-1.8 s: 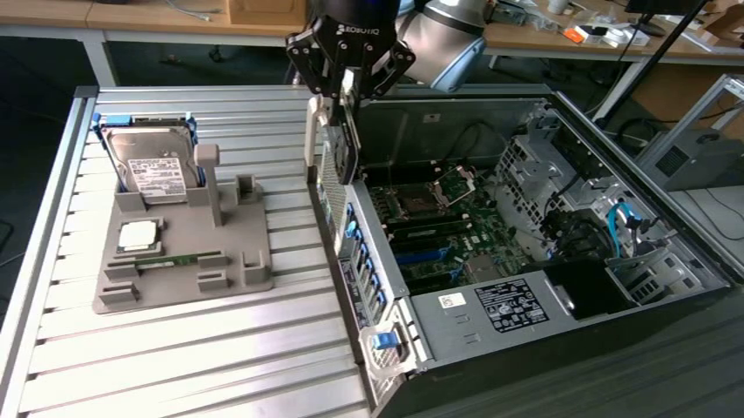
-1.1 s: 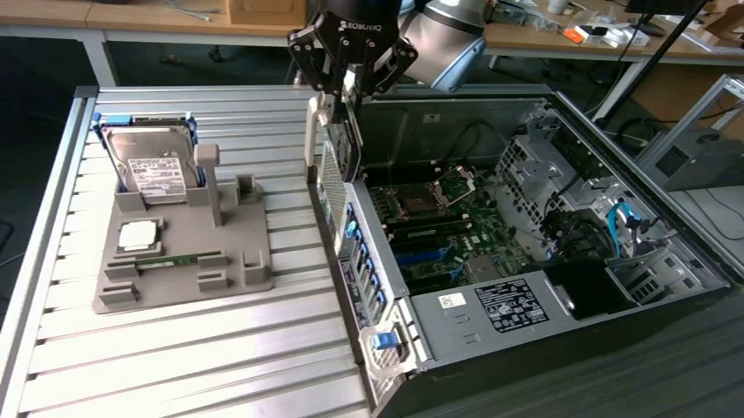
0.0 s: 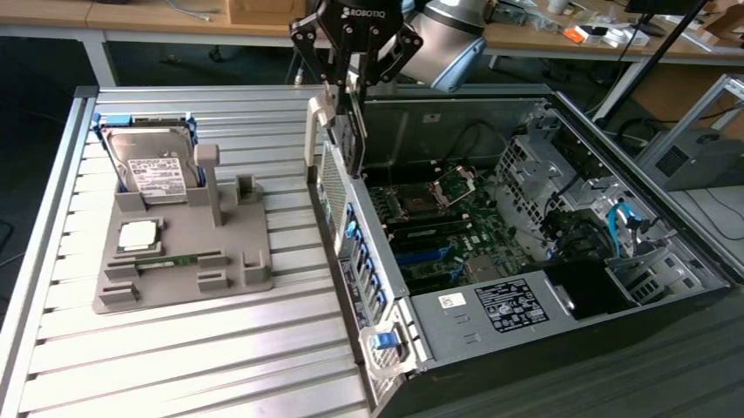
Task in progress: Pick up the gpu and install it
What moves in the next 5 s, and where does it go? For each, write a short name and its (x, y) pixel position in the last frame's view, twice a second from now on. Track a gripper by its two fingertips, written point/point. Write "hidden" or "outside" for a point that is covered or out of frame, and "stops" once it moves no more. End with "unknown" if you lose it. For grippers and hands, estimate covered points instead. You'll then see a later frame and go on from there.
graphics card: (350, 127) (351, 123) (351, 121) (352, 121) (353, 122) (353, 123) (355, 126) (358, 130) (362, 134) (366, 138) (369, 141)
gripper: (355, 109)/(341, 109) (356, 104)/(341, 104) (357, 101)/(342, 101) (357, 102)/(342, 102) (357, 103)/(342, 103) (358, 105)/(343, 105) (360, 108)/(345, 107) (362, 111)/(347, 111) (367, 116)/(352, 116) (370, 120)/(356, 120) (373, 124)/(359, 124)

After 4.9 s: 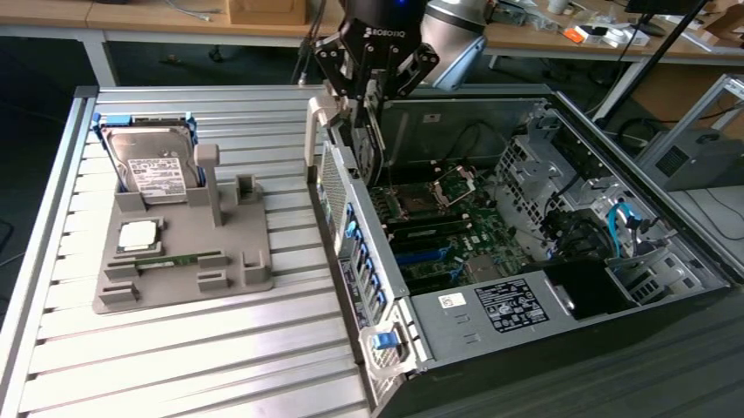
graphics card: (369, 140) (370, 145) (373, 149) (376, 150) (379, 151) (383, 152) (384, 154) (384, 158) stops
gripper: (373, 124)/(359, 124) (375, 129)/(361, 129) (376, 131)/(362, 131) (376, 131)/(363, 131) (377, 128)/(364, 128) (386, 128)/(373, 128) (388, 136)/(374, 136) (387, 140)/(374, 140) stops

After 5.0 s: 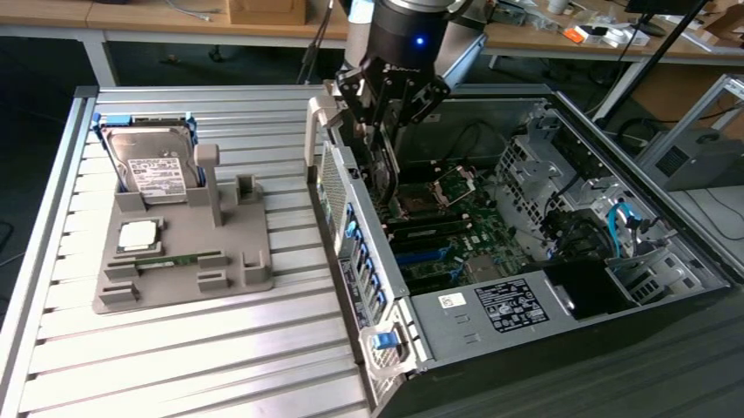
graphics card: (382, 164) (382, 166) (381, 168) (381, 170) (381, 171) (381, 173) (381, 175) (382, 176) (384, 177) (389, 177) (391, 178)
gripper: (386, 145)/(373, 145) (385, 147)/(373, 147) (385, 149)/(372, 149) (385, 151)/(372, 151) (384, 152)/(372, 153) (385, 154)/(372, 154) (385, 155)/(372, 155) (386, 157)/(373, 157) (389, 157)/(377, 157) (392, 158)/(380, 158) (395, 159)/(382, 159)

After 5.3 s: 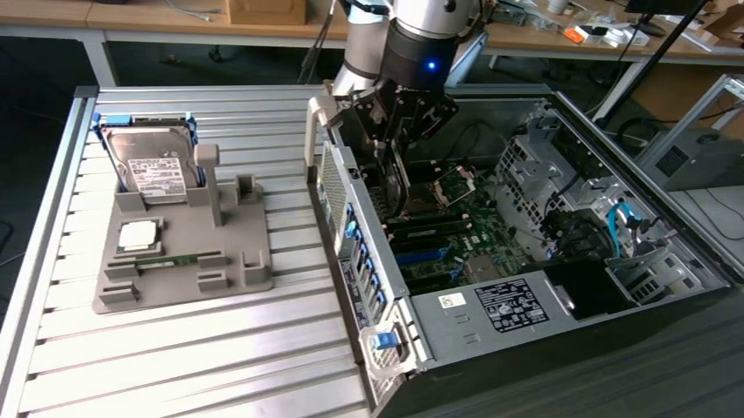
graphics card: (393, 179) (395, 179) (398, 179) (401, 179) (404, 179) (407, 179) (410, 179) (412, 179) (414, 179) stops
gripper: (396, 159)/(384, 159) (398, 160)/(386, 160) (401, 160)/(389, 160) (406, 160)/(394, 160) (409, 160)/(397, 160) (411, 159)/(399, 160) (413, 159)/(402, 159) (416, 159)/(404, 159) (419, 159)/(407, 159) stops

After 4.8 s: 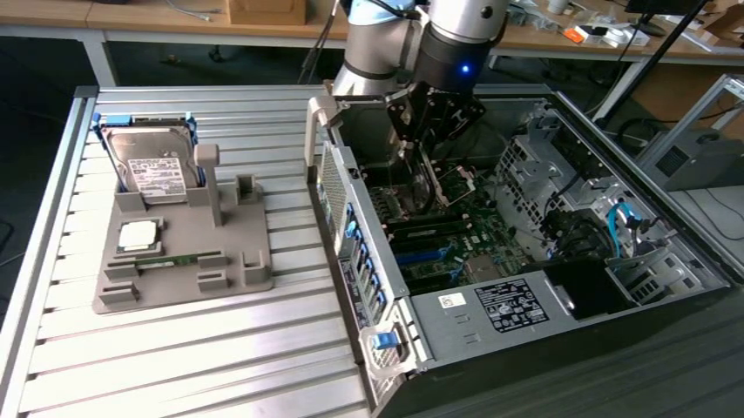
graphics card: (418, 178) (421, 178) (423, 178) (426, 178) (429, 178) (432, 178) (434, 178) (437, 178) (439, 178) stops
gripper: (423, 159)/(411, 159) (425, 159)/(413, 159) (427, 159)/(415, 159) (430, 159)/(418, 159) (432, 159)/(421, 159) (434, 159)/(423, 159) (437, 158)/(426, 159) (440, 158)/(429, 159) (443, 158)/(432, 159) stops

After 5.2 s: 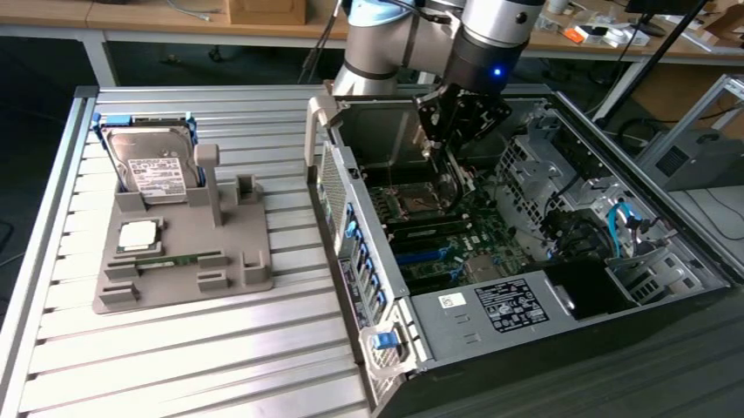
graphics card: (445, 178) (448, 178) (450, 178) (453, 178) (455, 178) (457, 178) (460, 178) (462, 178) (465, 178) stops
gripper: (448, 158)/(437, 159) (450, 158)/(439, 159) (453, 158)/(442, 159) (455, 158)/(444, 159) (457, 158)/(446, 158) (459, 158)/(448, 158) (461, 158)/(450, 158) (463, 158)/(452, 159) (466, 158)/(455, 159) stops

